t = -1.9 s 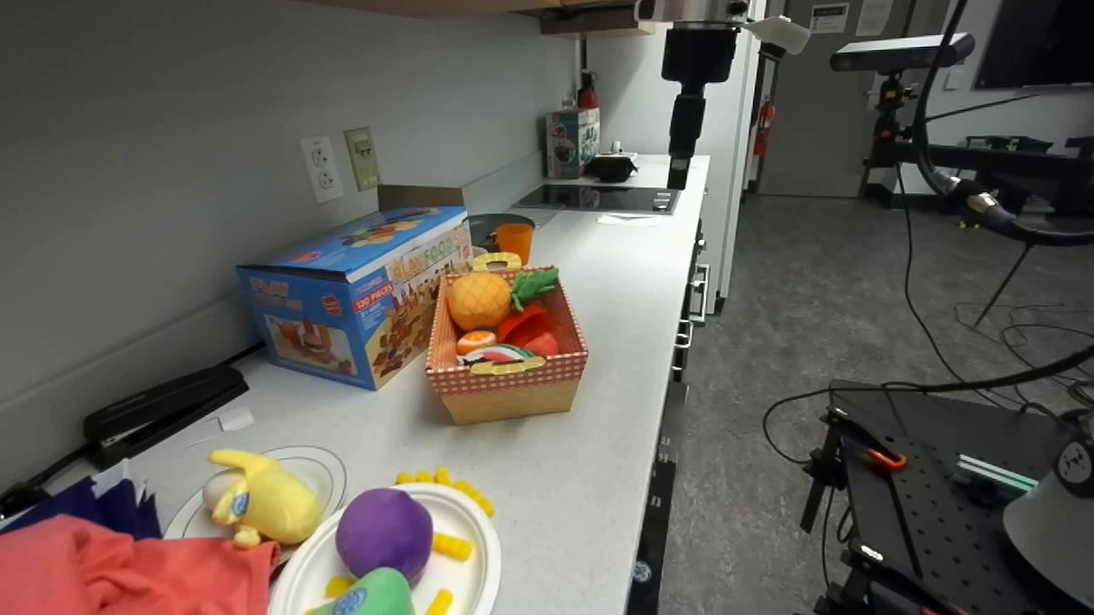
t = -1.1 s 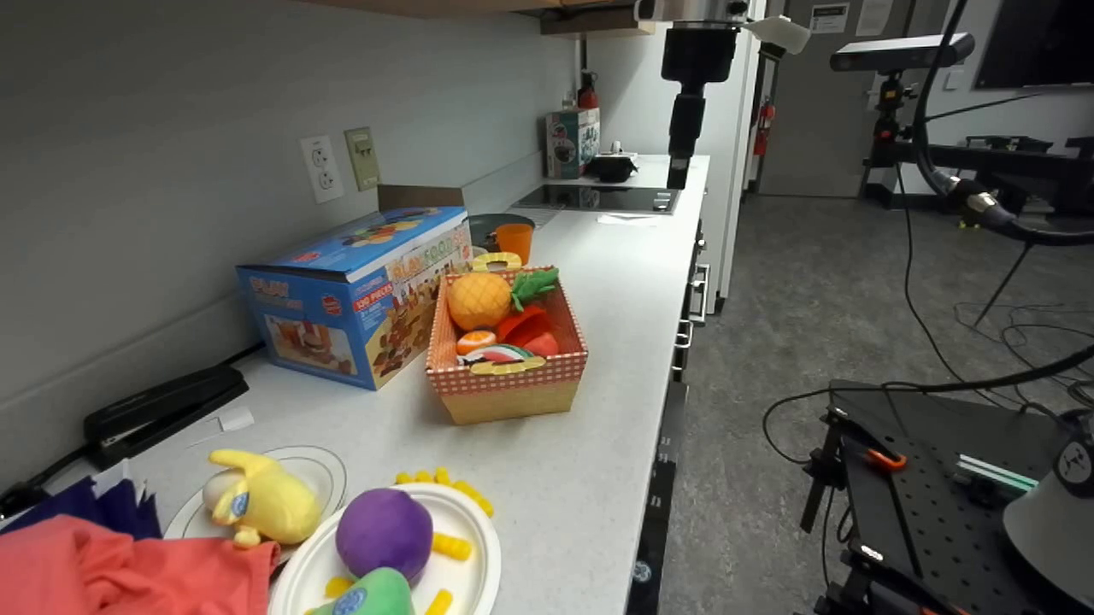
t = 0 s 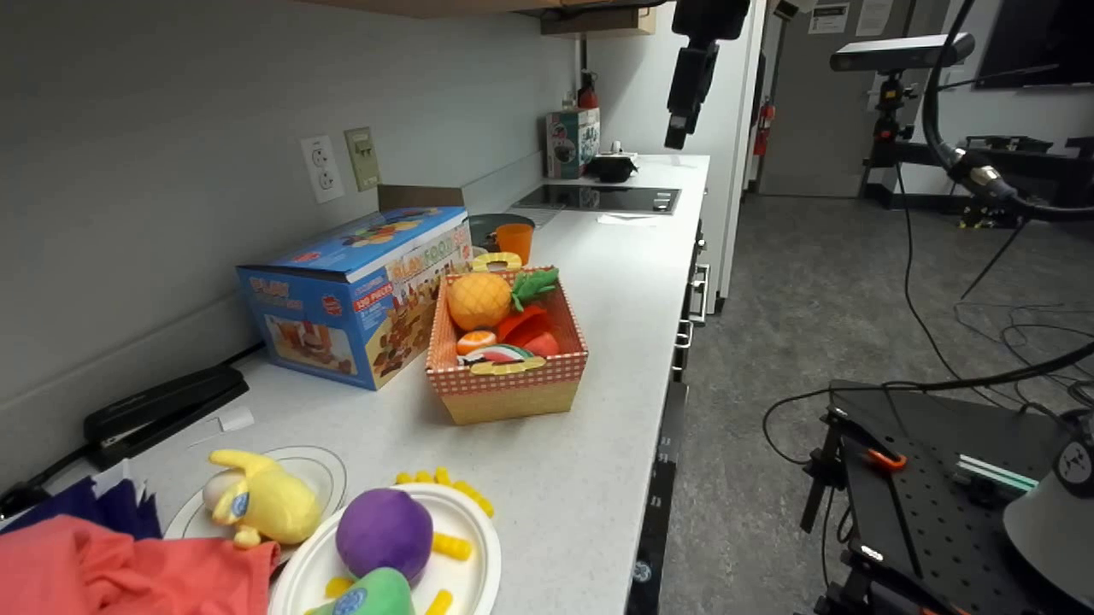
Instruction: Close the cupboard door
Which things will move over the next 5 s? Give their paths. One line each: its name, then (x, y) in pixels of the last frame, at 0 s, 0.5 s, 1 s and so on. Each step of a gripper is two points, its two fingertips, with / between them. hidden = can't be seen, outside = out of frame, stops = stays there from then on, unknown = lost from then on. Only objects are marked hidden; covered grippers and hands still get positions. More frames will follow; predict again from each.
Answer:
black robot gripper: (672, 147)/(679, 143) (685, 102)/(701, 98) (699, 57)/(723, 53) (711, 15)/(744, 10) outside outside outside outside outside outside outside

